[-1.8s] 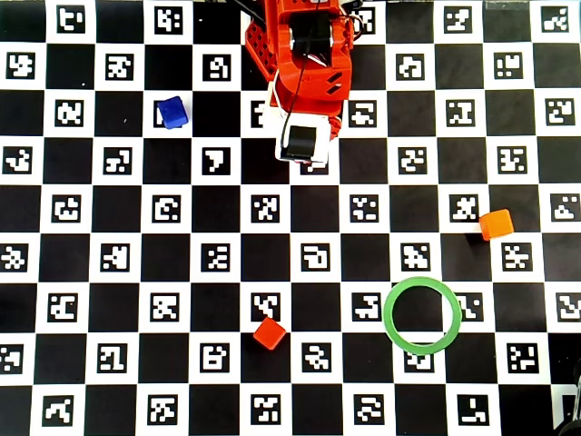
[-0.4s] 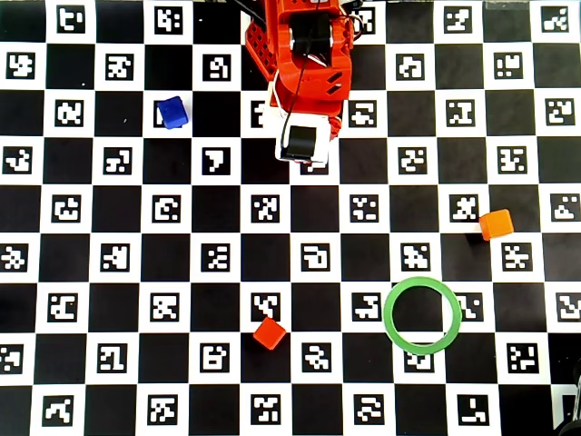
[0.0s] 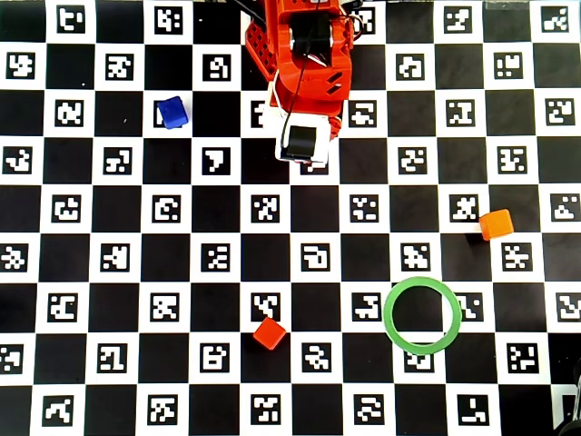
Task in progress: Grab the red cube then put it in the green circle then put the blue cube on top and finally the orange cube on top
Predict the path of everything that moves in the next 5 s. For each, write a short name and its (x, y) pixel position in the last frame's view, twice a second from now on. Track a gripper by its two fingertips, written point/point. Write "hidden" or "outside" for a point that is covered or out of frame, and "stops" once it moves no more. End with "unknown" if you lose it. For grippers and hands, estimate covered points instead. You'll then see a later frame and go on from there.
red robot gripper: (308, 153)/(307, 147) (308, 153)/(307, 147) (310, 153)/(308, 147) (327, 168)/(322, 157) (346, 195)/(338, 174) (352, 266)/(347, 222) (292, 330)/(305, 281) (266, 359)/(283, 309) (254, 368)/(275, 319) (252, 373)/(275, 322) (256, 364)/(275, 322)

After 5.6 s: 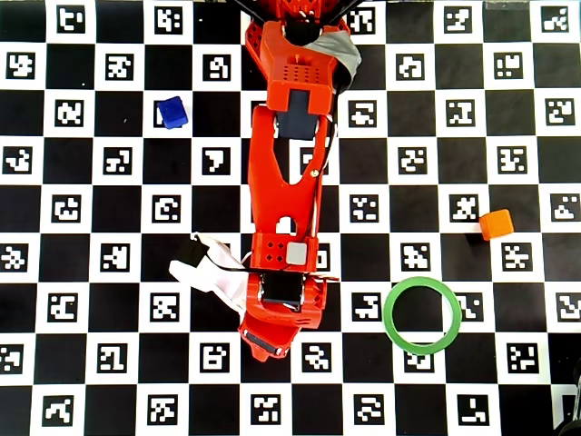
red cube: hidden (269, 318) (305, 298) (366, 278) (400, 281) (415, 298) (429, 315) (422, 315) stops
red robot gripper: (262, 349)/(274, 322) (269, 337)/(277, 309) (310, 315)/(313, 286) (373, 294)/(372, 265) (409, 296)/(405, 267) (423, 313)/(420, 284) (437, 331)/(434, 302) (429, 331)/(428, 302) (429, 331)/(428, 302) (435, 361)/(431, 300) (442, 365)/(434, 293)

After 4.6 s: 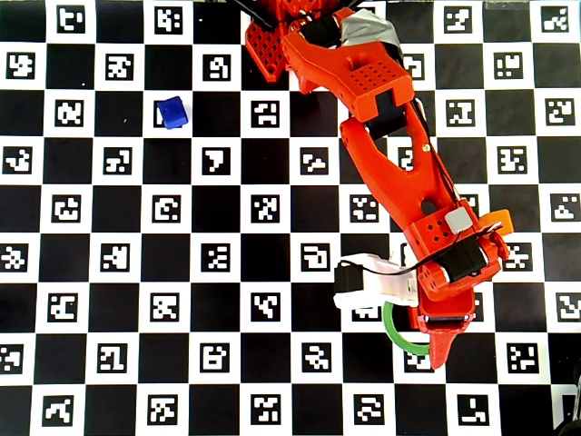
red robot gripper: (436, 367)/(431, 300) (444, 364)/(435, 292) (307, 322)/(307, 250) (221, 262)/(226, 189) (199, 229)/(200, 161) (186, 193)/(184, 130) (180, 161)/(176, 101) (187, 151)/(179, 95) (184, 149)/(175, 94) (187, 152)/(175, 97) (185, 143)/(175, 98)

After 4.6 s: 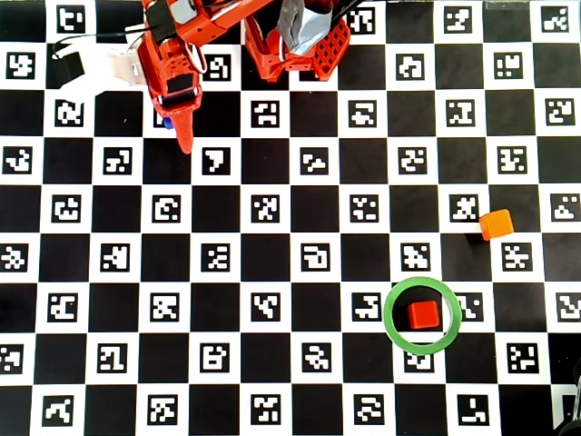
blue cube: (172, 113) (173, 112) (173, 112) (184, 114) (229, 163) (301, 205) (381, 244) (428, 274) (427, 292) (426, 310) (426, 314)
red robot gripper: (187, 153)/(175, 97) (185, 140)/(174, 98) (182, 128)/(174, 99) (193, 128)/(182, 101) (236, 178)/(230, 150) (309, 219)/(304, 191) (389, 257)/(383, 230) (437, 287)/(431, 261) (435, 306)/(431, 278) (433, 324)/(430, 296) (433, 329)/(430, 300)

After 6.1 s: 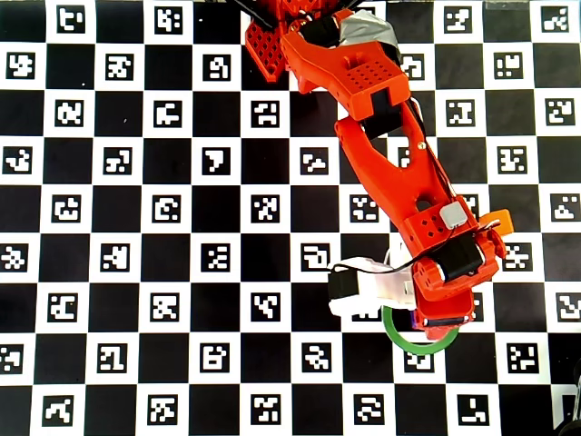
red robot gripper: (431, 331)/(429, 302) (434, 365)/(429, 300) (457, 330)/(450, 263) (487, 289)/(477, 224) (517, 261)/(504, 200) (528, 251)/(515, 191) (515, 261)/(509, 201) (507, 263)/(503, 208) (502, 255)/(499, 211) (499, 242)/(495, 211) (493, 237)/(490, 209)

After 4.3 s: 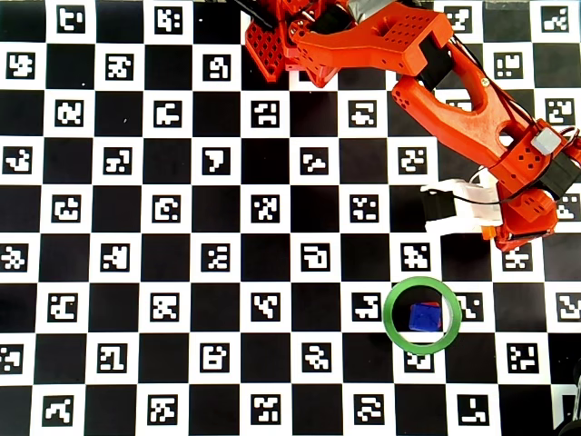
orange cube: (497, 224) (488, 224) (485, 220) (461, 243) (457, 273) (445, 294) hidden hidden hidden (434, 312) (434, 312)
red robot gripper: (501, 243)/(497, 211) (495, 239)/(491, 211) (491, 235)/(488, 206) (469, 259)/(466, 230) (462, 289)/(462, 260) (447, 312)/(447, 283) (438, 323)/(438, 295) (437, 326)/(437, 296) (437, 331)/(438, 291) (438, 336)/(438, 286) (442, 301)/(441, 249)

